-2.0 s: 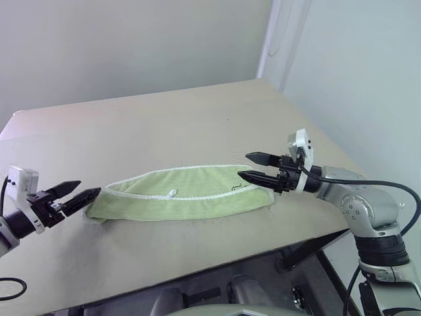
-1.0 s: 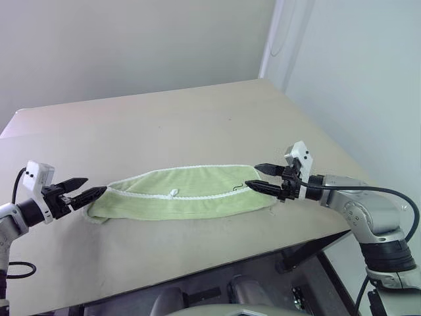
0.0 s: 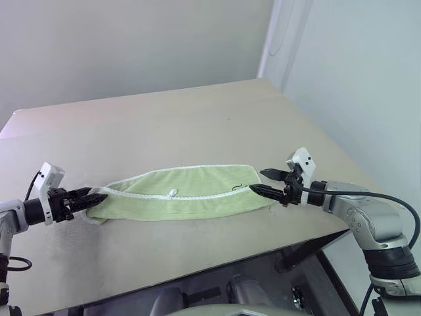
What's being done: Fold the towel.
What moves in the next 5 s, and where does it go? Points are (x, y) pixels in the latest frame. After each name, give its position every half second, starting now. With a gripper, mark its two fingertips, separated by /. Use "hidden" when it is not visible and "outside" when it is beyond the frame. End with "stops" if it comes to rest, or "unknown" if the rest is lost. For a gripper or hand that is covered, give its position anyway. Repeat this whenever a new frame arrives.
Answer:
light green towel: (182, 194) (181, 194) (181, 194) (181, 188) (184, 134) (184, 135) (185, 186) (186, 203) (183, 199) (183, 190) (184, 190)
left gripper: (97, 188)/(108, 196) (101, 189)/(105, 191) (101, 189)/(103, 191) (101, 171)/(103, 172) (98, 104)/(102, 104) (101, 118)/(105, 119) (102, 191)/(106, 193) (90, 220)/(93, 221) (89, 203)/(92, 204) (99, 178)/(103, 179) (92, 163)/(106, 168)
right gripper: (260, 172)/(249, 186) (264, 175)/(254, 189) (265, 183)/(258, 192) (265, 180)/(261, 184) (271, 106)/(268, 107) (272, 112)/(269, 113) (271, 173)/(267, 177) (284, 209)/(280, 215) (278, 185)/(274, 190) (267, 161)/(263, 164) (270, 154)/(261, 158)

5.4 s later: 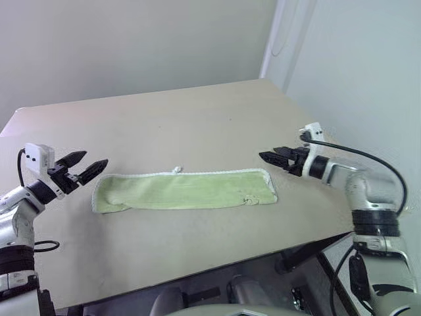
light green towel: (185, 190) (185, 190) (185, 190) (186, 189) (199, 189) (212, 188) (218, 189) stops
left gripper: (87, 151)/(108, 160) (133, 164)/(147, 180) (159, 174)/(170, 193) (155, 175)/(167, 193) (152, 173)/(164, 191) (148, 171)/(161, 188) (146, 169)/(160, 185) (148, 167)/(162, 184) (145, 169)/(160, 183) (143, 183)/(157, 191) (161, 193)/(165, 194)
right gripper: (273, 149)/(259, 153) (268, 186)/(260, 183) (264, 202)/(256, 192) (264, 193)/(254, 179) (263, 186)/(256, 177) (263, 178)/(257, 175) (242, 184)/(239, 185) (227, 192)/(224, 195) (240, 161)/(229, 168) (238, 172)/(224, 183) (239, 168)/(226, 179)

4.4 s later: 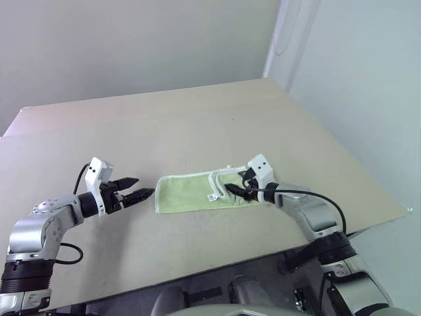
light green towel: (216, 190) (216, 190) (218, 189) (205, 188) (193, 188) (189, 188) (199, 186) (208, 188) stops
left gripper: (139, 180)/(155, 190) (158, 194)/(162, 196) (173, 186)/(178, 187) (161, 187)/(164, 188) (148, 189)/(151, 189) (147, 183)/(150, 183) (180, 174)/(183, 176) (210, 184)/(214, 186) (222, 178)/(226, 179) (197, 164)/(205, 172) (185, 164)/(195, 182)
right gripper: (237, 172)/(224, 184) (239, 169)/(225, 180) (242, 167)/(228, 177) (243, 167)/(229, 178) (243, 167)/(230, 179) (244, 170)/(232, 184) (245, 178)/(234, 193) (252, 180)/(240, 195) (252, 179)/(240, 194) (245, 163)/(232, 177) (227, 162)/(214, 176)

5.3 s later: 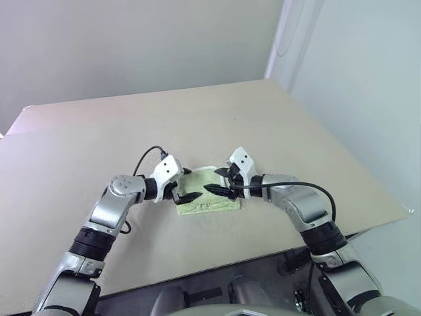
light green towel: (208, 190) (208, 191) (208, 190) (208, 190) (208, 190) (207, 187) (214, 165) (252, 138) (244, 160) (242, 167) (241, 167)
left gripper: (192, 171)/(203, 194) (192, 172)/(205, 193) (166, 176)/(175, 198) (160, 187)/(169, 210) (156, 187)/(166, 210) (155, 180)/(166, 203) (154, 177)/(165, 198) (159, 180)/(171, 200) (161, 179)/(172, 199) (159, 178)/(170, 199) (156, 179)/(169, 199)
right gripper: (214, 171)/(203, 186) (221, 180)/(211, 197) (219, 170)/(211, 190) (211, 186)/(209, 210) (211, 191)/(211, 212) (215, 192)/(216, 198) (228, 155)/(224, 161) (262, 134)/(258, 137) (250, 161)/(246, 167) (245, 169)/(240, 177) (243, 162)/(234, 171)

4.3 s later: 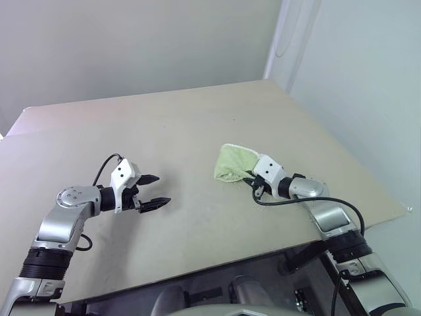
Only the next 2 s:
left gripper: (160, 178)/(171, 199) (157, 179)/(169, 199) (155, 179)/(167, 199) (151, 178)/(164, 197) (147, 167)/(162, 186)
right gripper: (245, 171)/(242, 179) (243, 164)/(236, 173) (241, 158)/(230, 167) (245, 144)/(230, 154) (252, 158)/(242, 175)

